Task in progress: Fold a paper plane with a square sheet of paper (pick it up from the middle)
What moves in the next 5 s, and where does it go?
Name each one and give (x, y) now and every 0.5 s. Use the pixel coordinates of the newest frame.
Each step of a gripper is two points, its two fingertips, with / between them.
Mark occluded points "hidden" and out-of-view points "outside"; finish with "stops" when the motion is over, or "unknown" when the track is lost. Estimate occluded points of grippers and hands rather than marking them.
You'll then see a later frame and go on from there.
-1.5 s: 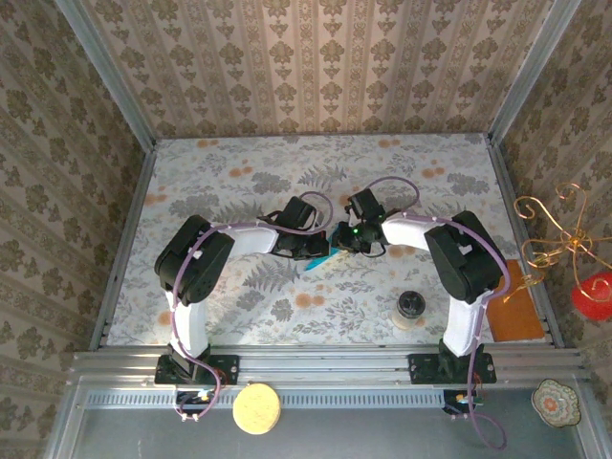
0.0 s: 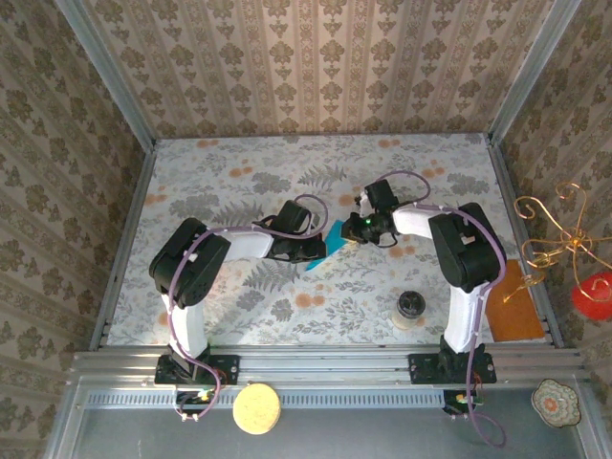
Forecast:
robot's left gripper: (323, 255)/(324, 255) (323, 255)/(323, 255) (323, 255)/(323, 255) (322, 252)/(323, 252) (320, 256)/(321, 256) (321, 256)/(321, 256) (310, 266)/(311, 266) (301, 272)/(302, 271) (300, 266)/(301, 266) (318, 259)/(319, 259) (321, 255)/(322, 255)
robot's right gripper: (344, 234)/(347, 236) (366, 214)/(369, 215) (330, 238)/(332, 239) (329, 243)/(330, 243) stops

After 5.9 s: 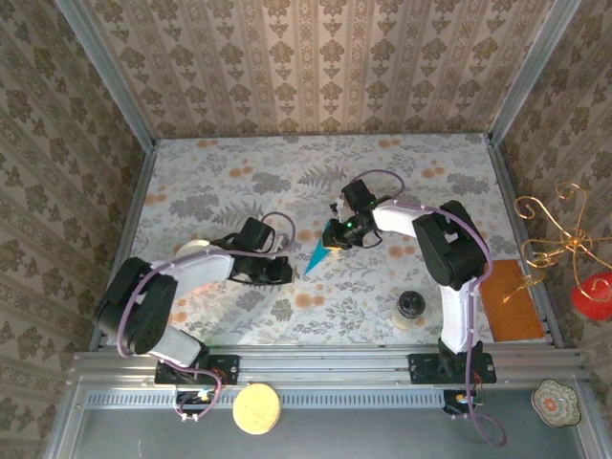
blue paper plane: (326, 245) (330, 244) (330, 244) (330, 244) (330, 244) (331, 247) (317, 235) (302, 249) (306, 253) stops
robot's left gripper: (290, 279)/(292, 279) (266, 247)/(282, 245) (244, 249)/(273, 247) (241, 251)/(271, 250) (240, 251)/(271, 250) (239, 253)/(270, 251) (243, 251)/(270, 244) (250, 248)/(276, 240) (266, 261)/(288, 253) (287, 255)/(298, 251) (292, 250)/(293, 249)
robot's right gripper: (325, 245)/(328, 246) (335, 223)/(354, 226) (335, 234)/(358, 238) (326, 236)/(347, 239) (336, 240)/(345, 241) (345, 239)/(347, 240) (334, 227)/(334, 227) (306, 237)/(307, 237) (323, 246)/(323, 246) stops

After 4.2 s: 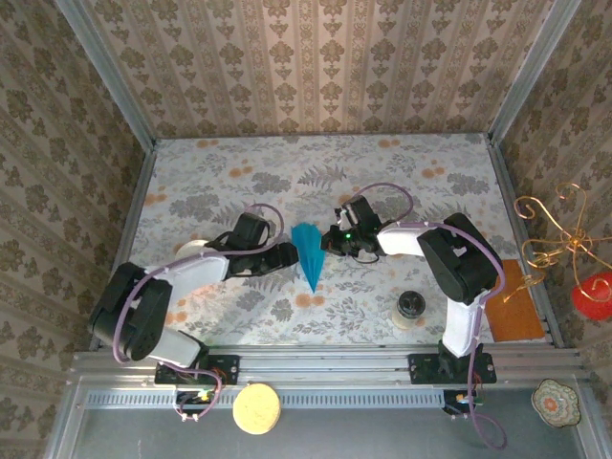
blue paper plane: (309, 252) (308, 252) (308, 252) (307, 251) (308, 252) (310, 252) (311, 252) (313, 252) (313, 253) (310, 234) (306, 209)
robot's left gripper: (278, 264)/(296, 258) (292, 253)/(297, 250) (288, 248)/(289, 247) (282, 258)/(287, 255) (289, 255)/(301, 252) (301, 261)/(313, 258) (310, 261)/(325, 258) (311, 264)/(321, 262) (312, 264)/(317, 264) (307, 255)/(308, 255) (301, 204)/(302, 204)
robot's right gripper: (322, 245)/(323, 246) (322, 245)/(323, 245) (326, 240)/(327, 240) (328, 243)/(328, 243) (327, 244)/(328, 244) (327, 244)/(327, 244) (327, 244)/(327, 244) (327, 244)/(327, 244) (326, 244)/(328, 245) (334, 228)/(349, 234) (349, 229)/(369, 235)

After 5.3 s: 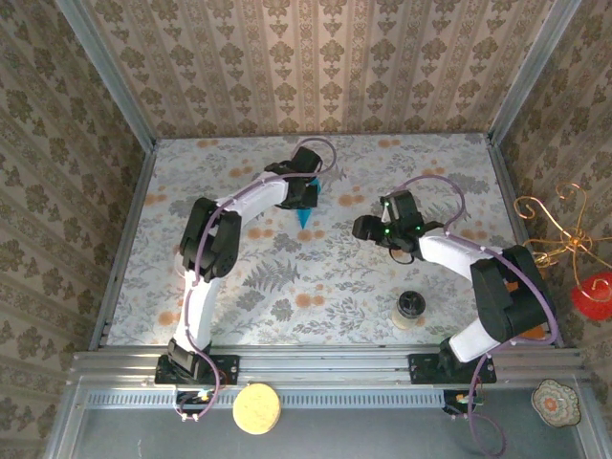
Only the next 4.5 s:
robot's left gripper: (303, 202)/(304, 202) (300, 207)/(307, 208) (298, 209)/(309, 209) (298, 209)/(312, 209) (299, 209)/(313, 209) (270, 177)/(291, 174) (180, 225)/(213, 213) (165, 234)/(198, 223) (179, 226)/(212, 222) (186, 224)/(218, 223)
robot's right gripper: (358, 228)/(378, 233) (364, 226)/(384, 232) (364, 226)/(384, 232) (365, 226)/(385, 232) (367, 226)/(387, 232) (377, 211)/(402, 218) (402, 202)/(437, 209) (417, 212)/(452, 216) (412, 213)/(446, 215) (415, 210)/(449, 213)

